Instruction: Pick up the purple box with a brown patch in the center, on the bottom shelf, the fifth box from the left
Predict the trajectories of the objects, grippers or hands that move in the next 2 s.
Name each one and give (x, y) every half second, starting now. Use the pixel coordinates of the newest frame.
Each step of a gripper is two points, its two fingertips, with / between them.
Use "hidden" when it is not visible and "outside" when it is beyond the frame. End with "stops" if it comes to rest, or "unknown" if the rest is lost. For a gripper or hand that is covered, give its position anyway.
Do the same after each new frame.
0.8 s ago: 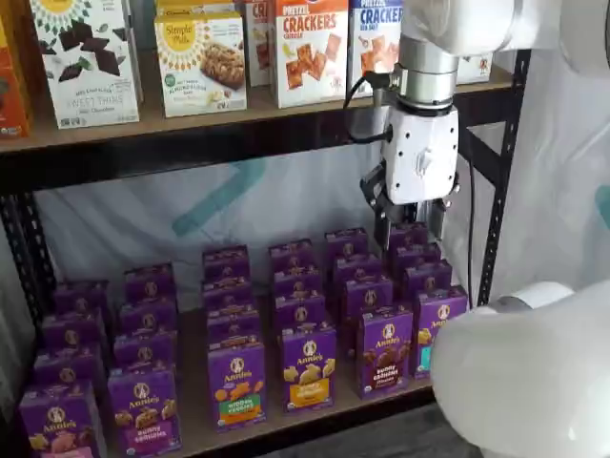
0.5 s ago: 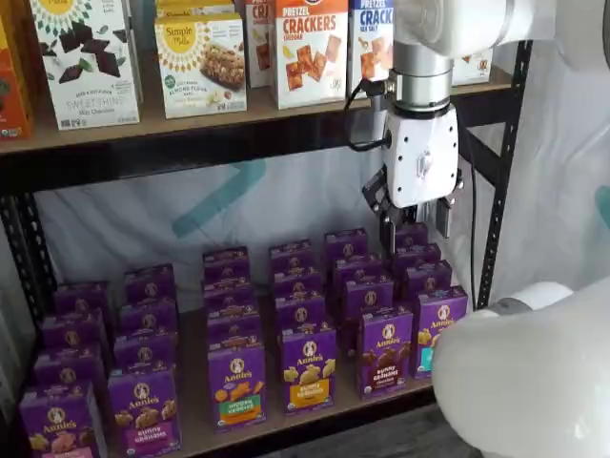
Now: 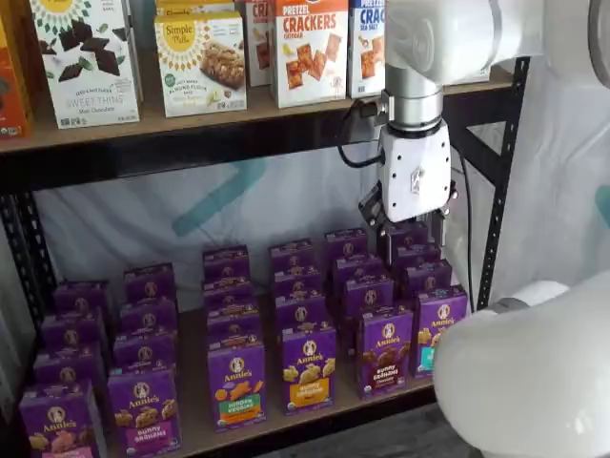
white robot gripper with black fingers: (386, 262)/(439, 246) (376, 278)/(426, 265) (368, 300)/(417, 290) (362, 322)/(409, 313) (360, 338)/(409, 328)

